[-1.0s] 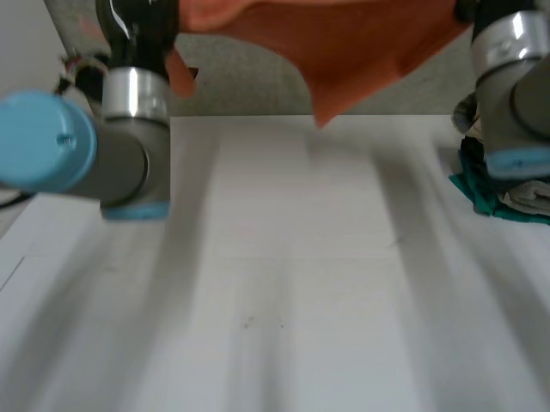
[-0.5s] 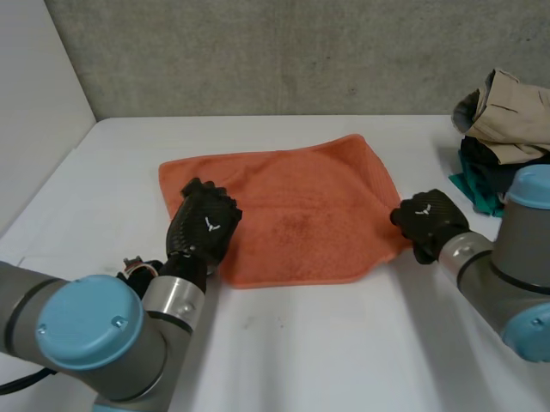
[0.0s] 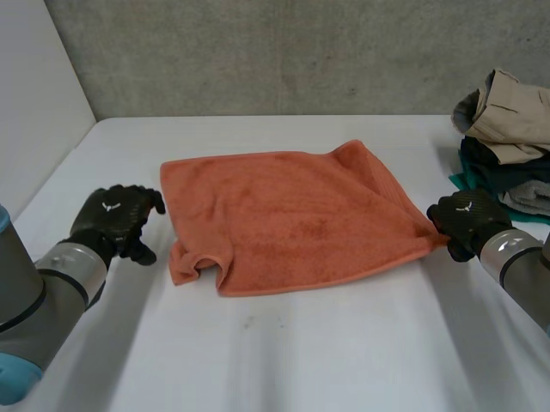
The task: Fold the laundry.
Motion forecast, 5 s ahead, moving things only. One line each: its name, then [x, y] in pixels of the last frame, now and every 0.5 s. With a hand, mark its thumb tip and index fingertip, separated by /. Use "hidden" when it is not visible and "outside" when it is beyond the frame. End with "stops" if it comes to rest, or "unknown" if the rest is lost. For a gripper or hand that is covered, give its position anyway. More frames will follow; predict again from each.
orange towel: [288, 221] [296, 225] [305, 229] [305, 118] [284, 139] [288, 239] [293, 252] [297, 243] [300, 243] [311, 242] [316, 238]
left robot hand: [153, 260]/[162, 210] [145, 248]/[155, 213] [137, 236]/[149, 216] [130, 57]/[136, 42] [151, 132]/[156, 119] [152, 283]/[159, 270] [171, 262]/[177, 245] [188, 212]/[196, 185] [176, 224]/[192, 155] [174, 239]/[193, 156] [161, 240]/[179, 156]
right robot hand: [449, 247]/[433, 225] [476, 222]/[460, 202] [503, 197]/[486, 179] [493, 51]/[486, 35] [430, 129]/[422, 115] [463, 270]/[451, 256] [457, 248]/[446, 235] [443, 209]/[432, 189] [465, 260]/[441, 208] [488, 271]/[467, 231] [423, 250]/[403, 224]

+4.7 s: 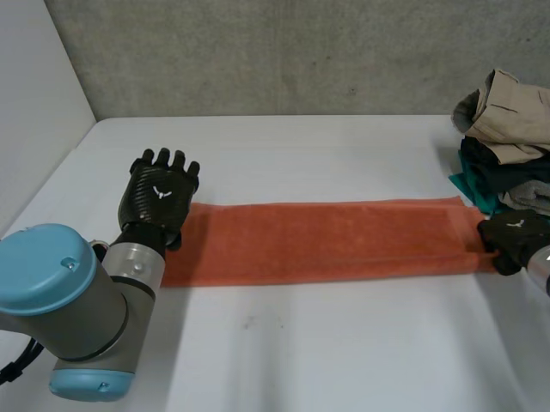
orange towel: [318, 242] [315, 236] [303, 242] [281, 262] [276, 263] [268, 267] [260, 271] [253, 274] [250, 270] [247, 266] [334, 161]
left robot hand: [175, 245]/[195, 164] [152, 236]/[169, 150] [152, 230]/[170, 142] [182, 233]/[207, 146] [192, 246]/[219, 159] [197, 262]/[220, 178] [201, 279]/[221, 198] [207, 287]/[226, 207] [219, 261]/[245, 175] [230, 235]/[263, 144] [236, 226]/[273, 130]
right robot hand: [498, 264]/[483, 240] [372, 240]/[350, 214] [309, 243]/[278, 201] [339, 273]/[301, 209] [355, 243]/[336, 211] [337, 257]/[313, 212] [318, 271]/[291, 213] [300, 285]/[269, 218] [284, 301]/[250, 240] [268, 316]/[231, 262] [361, 194]/[334, 154]

